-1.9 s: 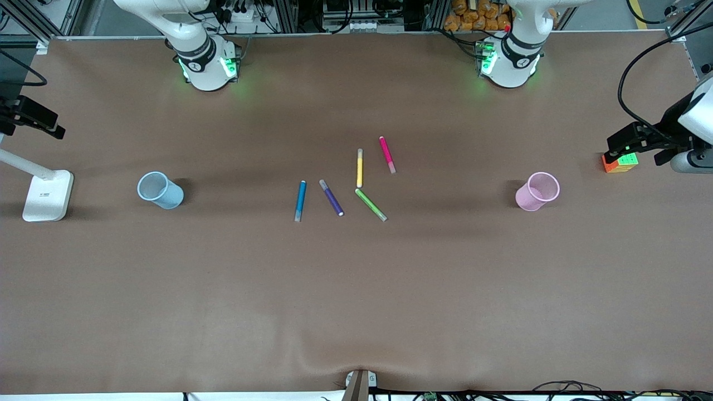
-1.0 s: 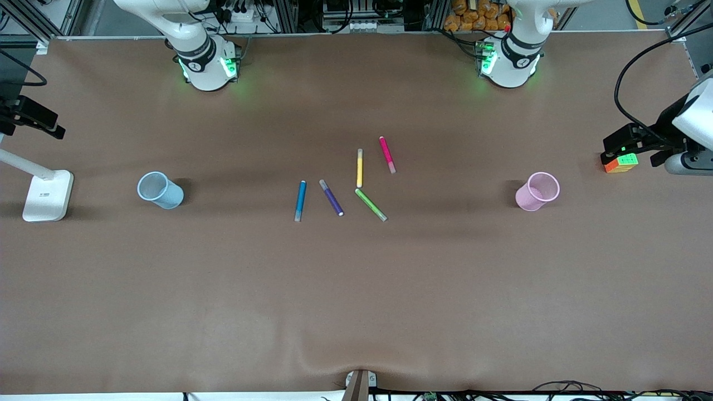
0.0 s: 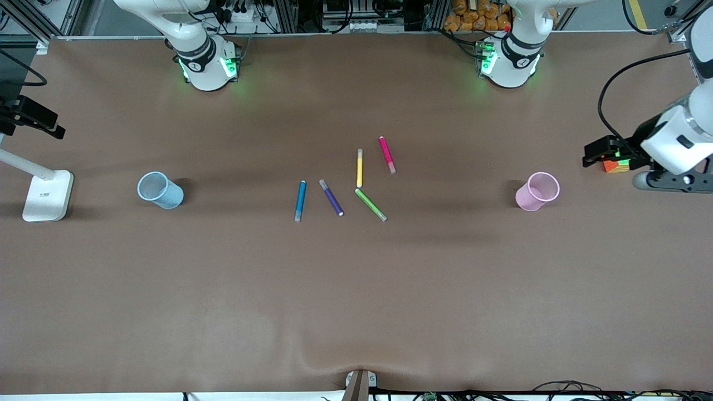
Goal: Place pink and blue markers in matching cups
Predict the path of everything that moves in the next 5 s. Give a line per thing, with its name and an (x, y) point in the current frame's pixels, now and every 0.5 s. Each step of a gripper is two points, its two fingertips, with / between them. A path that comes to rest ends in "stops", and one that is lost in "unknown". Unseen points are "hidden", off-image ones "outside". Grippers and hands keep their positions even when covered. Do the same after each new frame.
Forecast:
robot's left gripper: (586, 164)/(629, 167) (544, 164)/(585, 165) (502, 174)/(540, 171) (478, 175)/(512, 170) (452, 170)/(484, 164) (422, 165)/(451, 155) (398, 163)/(426, 153) (391, 167)/(416, 156) (383, 163)/(406, 153) (389, 168)/(408, 160) (388, 168)/(402, 162)

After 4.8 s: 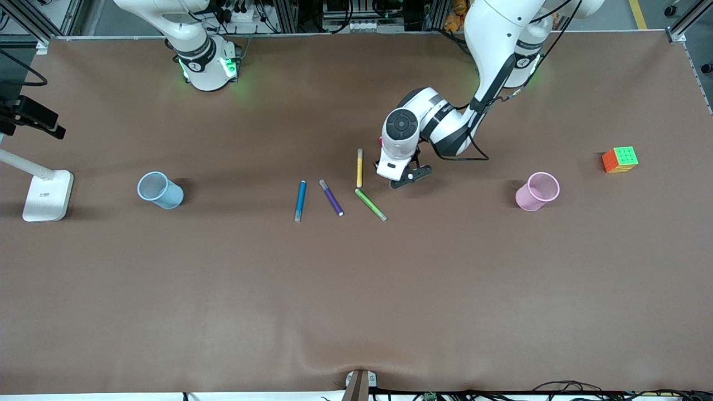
pink marker: (387, 155) hidden (384, 155) hidden hidden hidden (498, 185) (521, 191) (544, 198) (551, 199) (546, 196)
robot's left gripper: (387, 169)/(404, 161) (389, 168)/(399, 163) (391, 167)/(396, 165) (397, 172)/(402, 170) (421, 187)/(426, 185) (457, 201)/(463, 201) (503, 205)/(509, 205) (540, 212)/(547, 213) (554, 209)/(560, 210) (547, 204)/(553, 205) (540, 204)/(552, 206)
robot's right gripper: (15, 131)/(61, 135) (35, 140)/(80, 141) (127, 178)/(164, 174) (164, 201)/(194, 199) (227, 208)/(259, 204) (263, 209)/(294, 209) (278, 213)/(307, 215) (279, 217)/(307, 217) (283, 214)/(310, 215) (293, 214)/(300, 214) (291, 214)/(297, 214)

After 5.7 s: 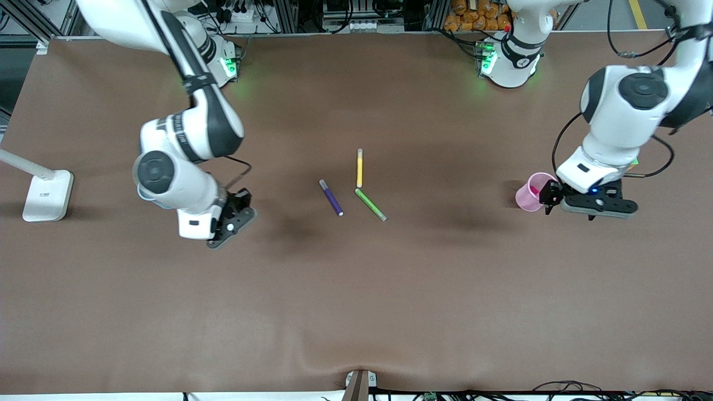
robot's left gripper: (549, 213)/(589, 217) (566, 194)/(611, 197) (586, 174)/(633, 176) (584, 166)/(629, 168) (599, 157)/(643, 159) (601, 157)/(647, 159) (603, 140)/(650, 140) (601, 136)/(647, 136) (610, 139)/(656, 138) stops
robot's right gripper: (240, 219)/(245, 215) (199, 214)/(200, 209) (166, 193)/(166, 187) (157, 177)/(156, 171) (164, 177)/(162, 170) (140, 196)/(132, 165) (122, 203)/(120, 166) (93, 193)/(108, 156) (72, 171)/(104, 144) (52, 146)/(92, 138) (47, 127)/(92, 128)

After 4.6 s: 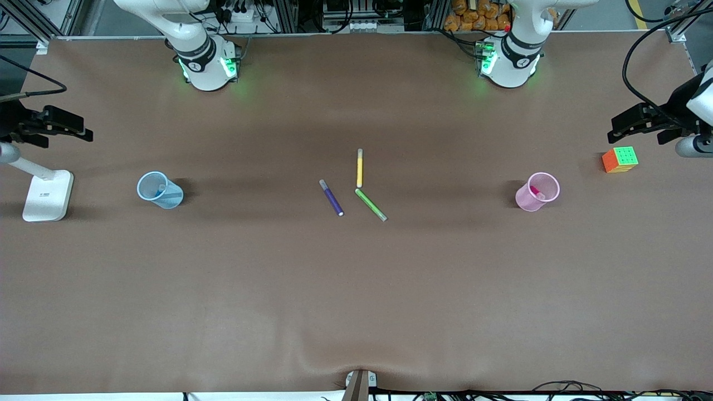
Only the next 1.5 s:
robot's right gripper: (50, 143)/(90, 137) (45, 126)/(91, 127) (36, 126)/(80, 129) (35, 126)/(79, 130)

